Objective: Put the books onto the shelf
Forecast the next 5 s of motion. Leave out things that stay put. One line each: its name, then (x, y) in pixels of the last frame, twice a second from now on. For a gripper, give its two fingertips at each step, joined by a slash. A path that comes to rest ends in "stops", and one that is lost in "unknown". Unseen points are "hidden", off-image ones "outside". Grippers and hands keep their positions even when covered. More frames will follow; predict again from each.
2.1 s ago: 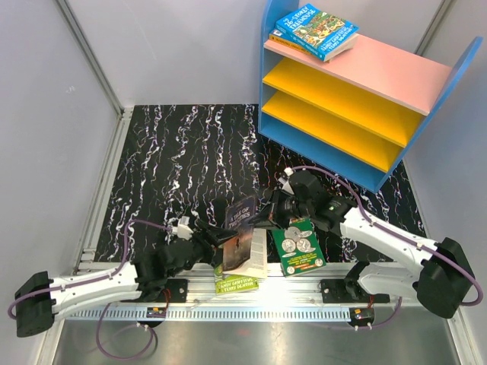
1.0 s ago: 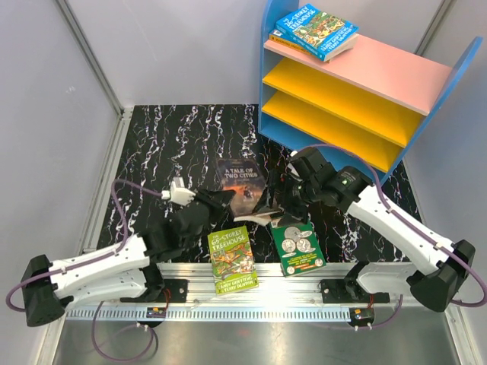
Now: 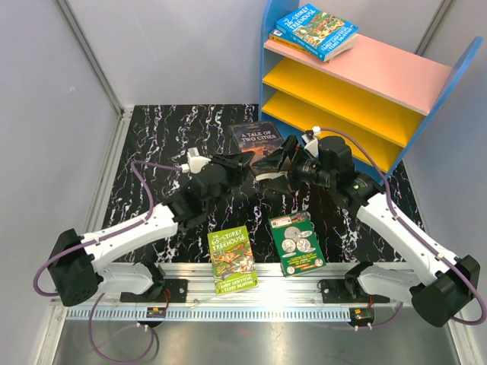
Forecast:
dark A Tale of Two Cities book: (260, 150) (263, 144) (264, 152) (260, 158) (254, 161) (249, 162) (247, 157) (247, 157) (252, 156) (258, 149) (258, 140)
robot's left gripper: (252, 156)/(253, 153) (258, 156)/(258, 153) (260, 159)/(260, 156) (265, 169)/(267, 160) (241, 170)/(240, 156) (233, 162)/(233, 159) (230, 158)/(230, 155) (235, 158)/(235, 155) (240, 161)/(241, 158) (251, 146)/(251, 143) (251, 145)/(251, 141)
robot's right gripper: (254, 165)/(265, 183) (280, 152)/(291, 173) (287, 151)/(292, 160) (297, 141)/(300, 146) (283, 145)/(286, 149) (265, 148)/(266, 152) (264, 137)/(273, 153) (271, 152)/(283, 168) (274, 157)/(285, 171) (272, 163)/(283, 178) (275, 155)/(281, 164)

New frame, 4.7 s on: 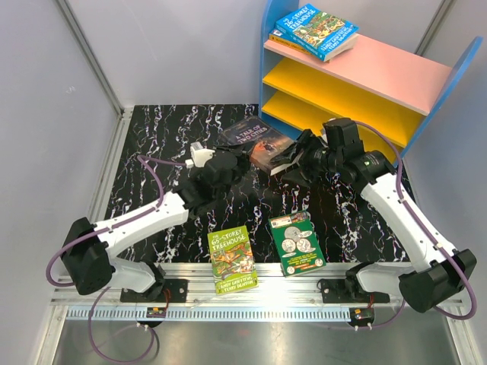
dark A Tale of Two Cities book: (260, 144) (255, 136) (255, 132) (254, 105) (264, 68) (284, 53) (305, 40) (325, 26) (318, 25) stops
robot's left gripper: (253, 146)/(253, 142) (249, 140)/(250, 137) (255, 138)/(255, 135) (256, 137)/(255, 127) (235, 144)/(236, 134) (218, 151)/(220, 144) (216, 156)/(218, 148) (215, 157)/(217, 150) (211, 162)/(212, 155) (211, 162)/(212, 155) (211, 167)/(212, 160)
robot's right gripper: (273, 161)/(284, 176) (276, 146)/(281, 153) (281, 137)/(285, 142) (280, 103)/(284, 107) (291, 65)/(295, 69) (361, 22)/(363, 29) (370, 38)/(371, 45) (354, 33)/(354, 40) (344, 30)/(344, 43) (350, 19)/(353, 49) (363, 60)/(363, 60)

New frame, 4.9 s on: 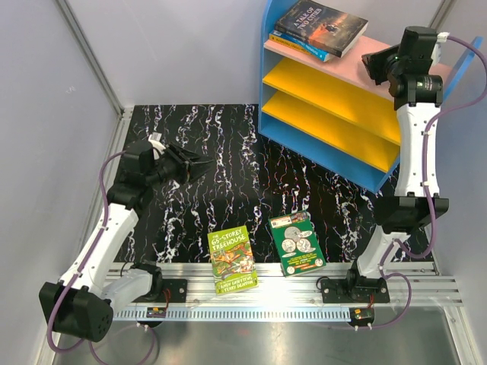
lime green Treehouse book: (232, 260) (232, 260) (232, 260) (232, 260) (232, 260) (232, 260) (232, 260) (234, 260) (237, 256) (231, 243) (229, 196)
robot's left gripper: (211, 166)/(212, 159) (209, 168)/(211, 161) (208, 170)/(210, 164) (204, 172)/(206, 166) (205, 175)/(206, 169) (204, 177)/(206, 171) (205, 223)/(218, 206) (211, 274)/(232, 263) (229, 272)/(238, 264) (228, 255)/(229, 251) (216, 220)/(218, 217)
robot's right gripper: (365, 57)/(365, 59) (359, 53)/(359, 53) (351, 41)/(351, 41) (349, 35)/(349, 35) (344, 47)/(344, 47) (349, 63)/(349, 63) (293, 138)/(313, 151) (251, 229)/(273, 234) (248, 246)/(267, 251) (256, 255)/(274, 259) (266, 184)/(290, 190)

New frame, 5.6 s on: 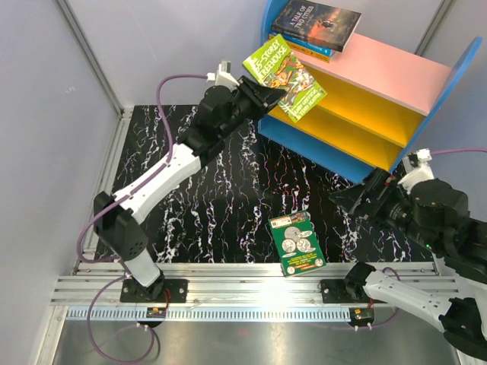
lime green Treehouse book: (285, 78) (295, 82) (299, 93) (296, 92) (295, 75) (297, 80) stops
robot's left gripper: (281, 95)/(284, 92) (297, 103)/(298, 99) (293, 119)/(294, 116) (297, 109)/(298, 105) (298, 85)/(298, 80) (293, 94)/(296, 70) (288, 98)/(292, 74) (285, 105)/(290, 81) (257, 139)/(268, 117) (247, 225)/(268, 214) (262, 247)/(284, 239)
robot's right gripper: (332, 194)/(354, 205) (355, 182)/(373, 198) (352, 178)/(372, 195) (347, 180)/(368, 197) (345, 182)/(367, 199) (342, 186)/(364, 202) (339, 189)/(361, 205) (337, 191)/(359, 206) (316, 200)/(342, 212) (303, 223)/(326, 239) (304, 233)/(325, 249)

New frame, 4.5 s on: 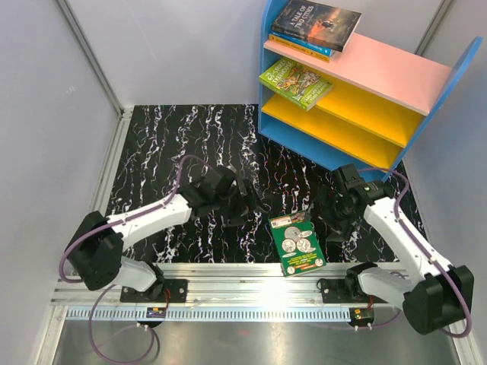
dark green book with coins: (297, 243) (297, 243) (295, 244) (294, 239) (288, 228) (289, 227) (310, 184) (311, 162) (302, 187) (299, 200) (299, 201)
robot's left gripper: (246, 222)/(267, 211) (262, 246)/(283, 238) (278, 253)/(300, 243) (278, 253)/(297, 241) (277, 247)/(288, 231) (276, 237)/(279, 232) (297, 168)/(300, 165) (298, 129)/(301, 127) (293, 130)/(294, 126) (271, 112)/(273, 106) (261, 169)/(280, 159)
robot's right gripper: (304, 222)/(327, 238) (304, 232)/(325, 248) (313, 241)/(313, 241) (309, 228)/(309, 228) (301, 219)/(301, 219) (303, 225)/(303, 225) (305, 195)/(324, 214) (324, 185)/(347, 201) (319, 170)/(337, 188) (307, 166)/(319, 187) (310, 193)/(330, 212)

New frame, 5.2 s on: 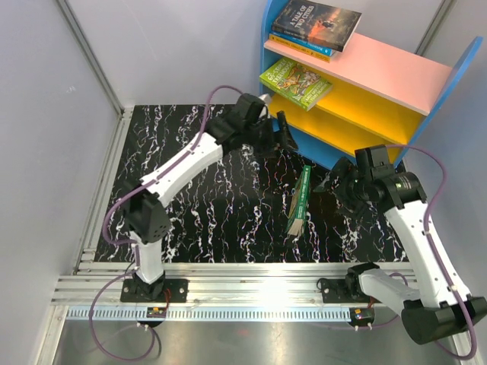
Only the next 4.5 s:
dark green book with coins: (299, 201) (299, 201) (301, 201) (307, 168) (314, 119) (313, 107) (301, 95) (289, 82) (290, 84) (295, 81)
robot's left gripper: (277, 156)/(297, 149) (291, 185)/(314, 189) (299, 202)/(306, 204) (310, 188)/(314, 188) (303, 117)/(305, 114) (311, 111)/(312, 108) (291, 104)/(292, 101) (283, 86)/(284, 82) (283, 92)/(285, 88) (291, 90)/(292, 86)
robot's right gripper: (317, 190)/(338, 210) (344, 184)/(367, 205) (345, 188)/(369, 207) (346, 189)/(372, 207) (349, 187)/(375, 205) stops

